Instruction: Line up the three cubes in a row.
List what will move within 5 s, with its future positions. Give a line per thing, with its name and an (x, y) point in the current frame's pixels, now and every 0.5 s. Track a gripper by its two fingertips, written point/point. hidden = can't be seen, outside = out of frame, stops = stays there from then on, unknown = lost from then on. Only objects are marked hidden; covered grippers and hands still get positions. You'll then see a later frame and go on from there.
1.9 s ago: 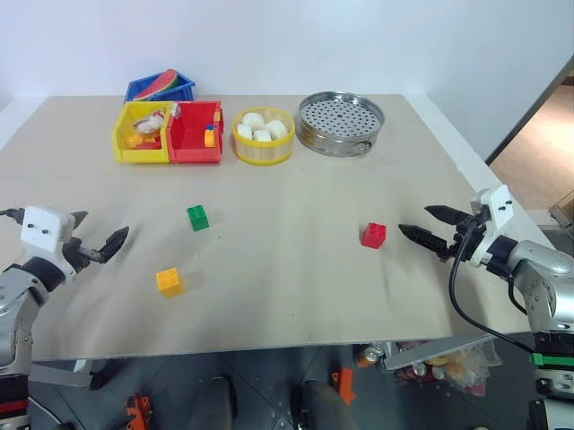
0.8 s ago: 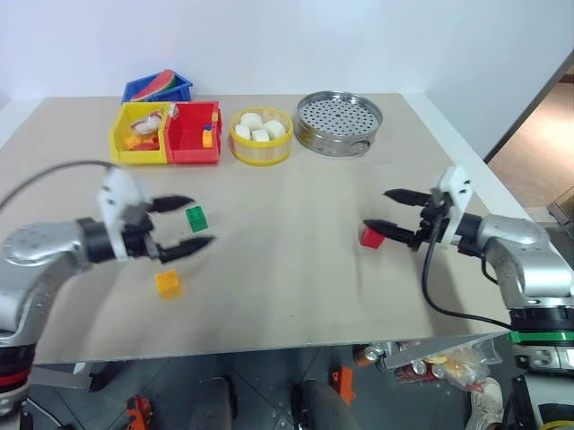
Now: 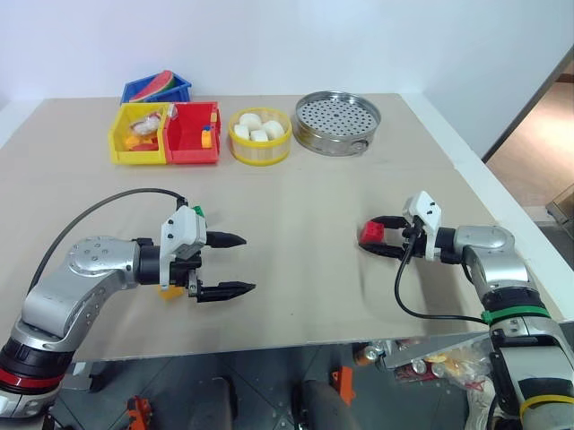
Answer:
red cube block: (372, 235) (341, 236) (310, 236) (309, 242) stops
left gripper: (247, 242)/(256, 286) (231, 244)/(245, 284) (216, 246)/(235, 283) (213, 243)/(233, 279) (213, 239)/(234, 274) (177, 213)/(213, 228) (163, 204)/(204, 206) (169, 210)/(208, 212) (179, 213)/(207, 213) stops
right gripper: (369, 220)/(359, 244) (335, 222)/(329, 243) (302, 224)/(300, 242) (299, 229)/(300, 254) (298, 225)/(300, 259) (303, 203)/(303, 241) (308, 189)/(305, 228) (307, 186)/(303, 224) (306, 182)/(302, 221) stops

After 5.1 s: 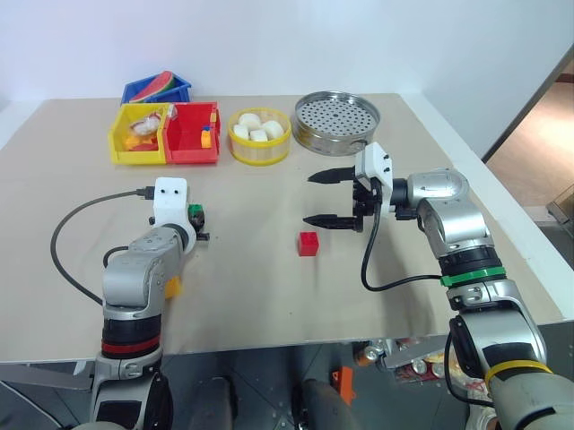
green cube block: (193, 216) (210, 206) (258, 232) (265, 248) stops
left gripper: (181, 213)/(203, 211) (200, 202)/(220, 204) (253, 219)/(265, 236) (262, 235)/(270, 252) (265, 236)/(272, 253) (266, 233)/(272, 255) (264, 230)/(271, 262) (231, 217)/(250, 249) (182, 200)/(221, 225) (147, 242)/(193, 252) (142, 262)/(187, 266)
right gripper: (308, 180)/(302, 219) (313, 179)/(308, 219) (323, 179)/(317, 219) (326, 191)/(323, 229) (326, 193)/(323, 231) (327, 193)/(323, 232) (327, 194)/(323, 233) (325, 196)/(323, 234) (323, 198)/(322, 236) stops

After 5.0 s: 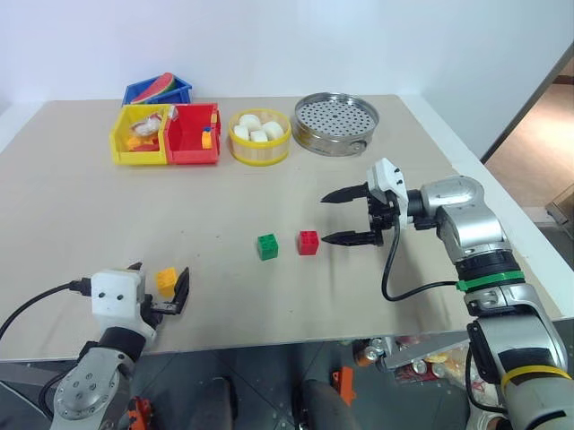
yellow cube block: (169, 282) (169, 282) (168, 280) (166, 278) (192, 263) (215, 251) (230, 245) (222, 256) (222, 260) (219, 262) (215, 263)
left gripper: (142, 262)/(187, 266) (146, 271)/(191, 271) (150, 274)/(189, 275) (154, 274)/(185, 276) (184, 257)/(207, 267) (210, 243)/(226, 259) (226, 238)/(240, 256) (218, 250)/(231, 268) (219, 253)/(231, 271) (216, 254)/(228, 273) (219, 243)/(226, 277)
right gripper: (320, 201)/(321, 239) (322, 202)/(322, 240) (322, 201)/(322, 240) (323, 201)/(322, 239) (322, 199)/(321, 237) (325, 198)/(323, 237) (330, 198)/(327, 237) (336, 198)/(333, 236) (328, 203)/(327, 243) (318, 205)/(319, 245) (320, 203)/(321, 242)

